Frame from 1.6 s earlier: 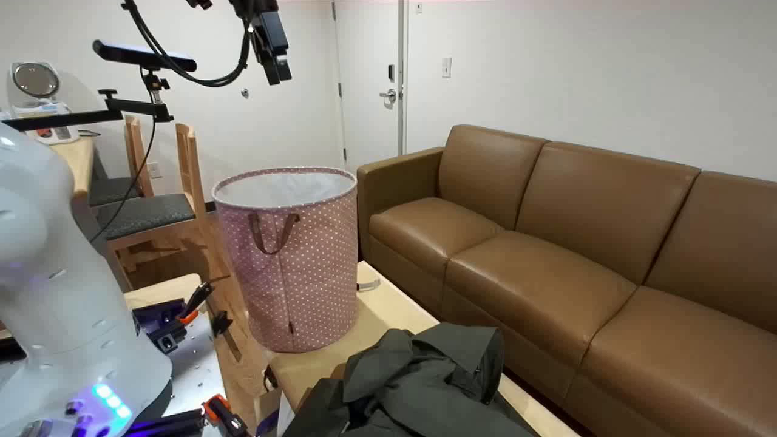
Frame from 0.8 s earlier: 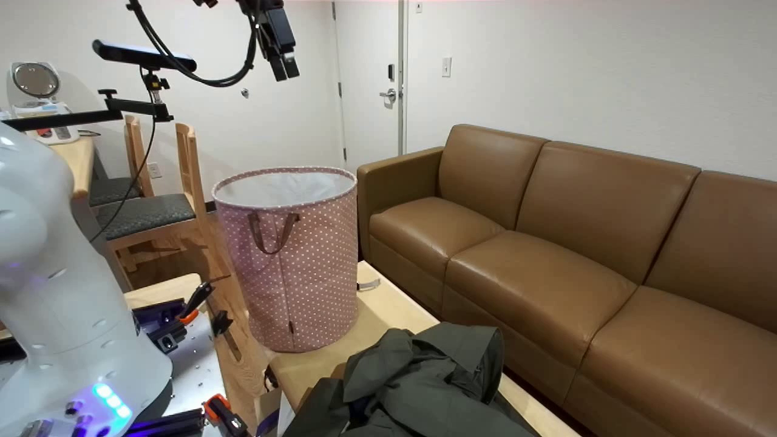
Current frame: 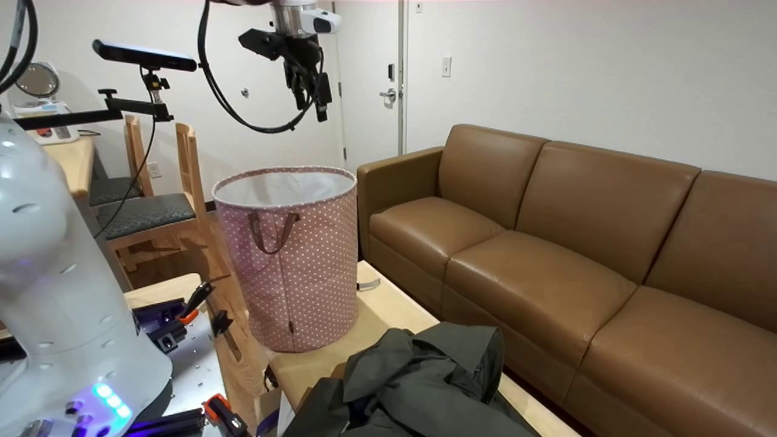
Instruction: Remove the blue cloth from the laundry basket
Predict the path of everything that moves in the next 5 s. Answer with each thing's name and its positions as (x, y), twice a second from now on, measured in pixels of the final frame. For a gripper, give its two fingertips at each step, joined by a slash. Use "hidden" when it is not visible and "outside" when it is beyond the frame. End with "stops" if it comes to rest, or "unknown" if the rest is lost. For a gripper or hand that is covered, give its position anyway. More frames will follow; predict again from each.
gripper: (322, 121)/(304, 111) (323, 160)/(304, 147) (324, 163)/(306, 150) (307, 198)/(292, 185) (310, 224)/(297, 212) (301, 240)/(291, 229) (300, 245)/(290, 234) (307, 250)/(297, 240) (311, 256)/(303, 245) (301, 261)/(294, 249) (298, 264)/(295, 257)

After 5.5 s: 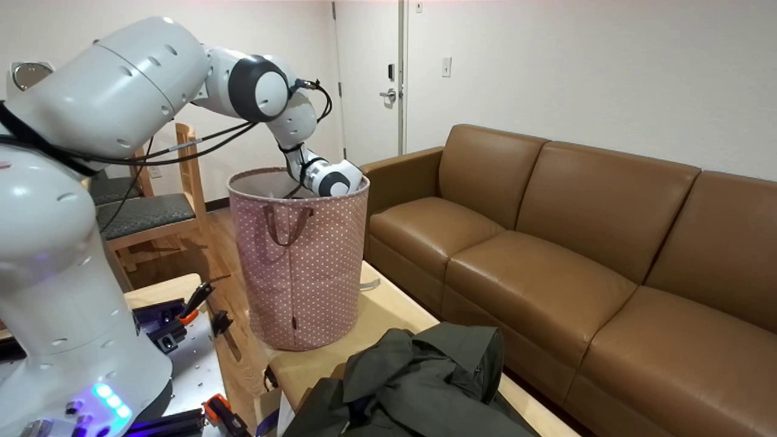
gripper: (303, 266)/(297, 255) (305, 267)/(299, 254) (310, 282)/(305, 270) (311, 293)/(306, 280) (309, 296)/(306, 285) (308, 291)/(306, 287) (308, 285)/(307, 283) (308, 269)/(307, 267) (301, 253)/(300, 251) (298, 235)/(297, 233) (294, 202)/(292, 200)

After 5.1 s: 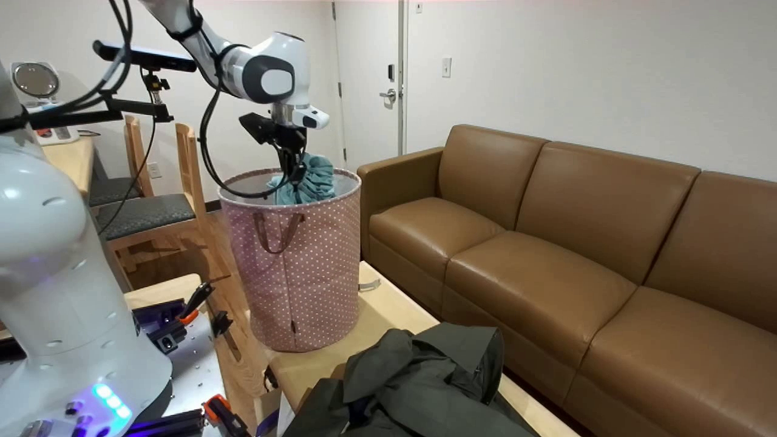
blue cloth: (306, 204) (309, 164) (303, 129) (293, 115) (304, 98) (326, 70) (351, 106) (376, 141) (381, 212) (374, 252) (368, 285)
gripper: (293, 191)/(291, 190) (291, 150)/(290, 148) (282, 116)/(282, 114) (268, 103)/(268, 100) (282, 76)/(283, 74) (296, 16)/(297, 13) (352, 87)/(354, 84) (358, 106)/(360, 103) (371, 185)/(373, 181) (368, 200)/(370, 197) (359, 257)/(363, 254)

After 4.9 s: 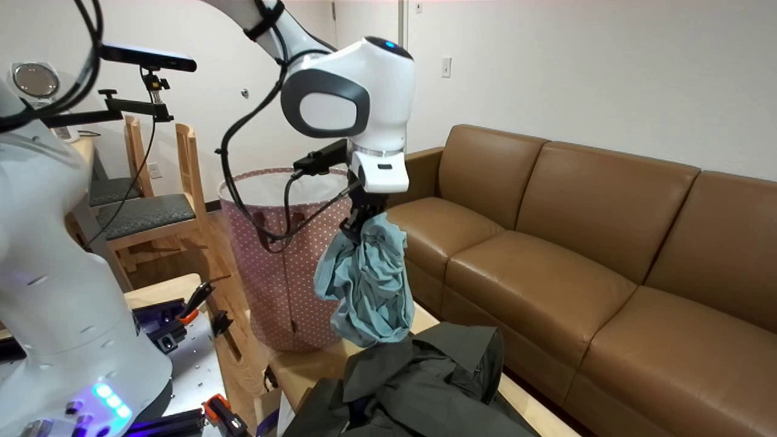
blue cloth: (367, 282) (377, 309) (387, 327) (400, 351) (401, 347) (399, 347) (404, 344) stops
gripper: (359, 250)/(362, 247) (369, 278)/(372, 274) (379, 298)/(382, 295) (398, 336)/(400, 333) (394, 328)/(401, 320) (367, 318)/(386, 299) (358, 290)/(383, 267) (347, 259)/(375, 244) (336, 242)/(364, 227) (324, 241)/(340, 225) (319, 249)/(322, 235)

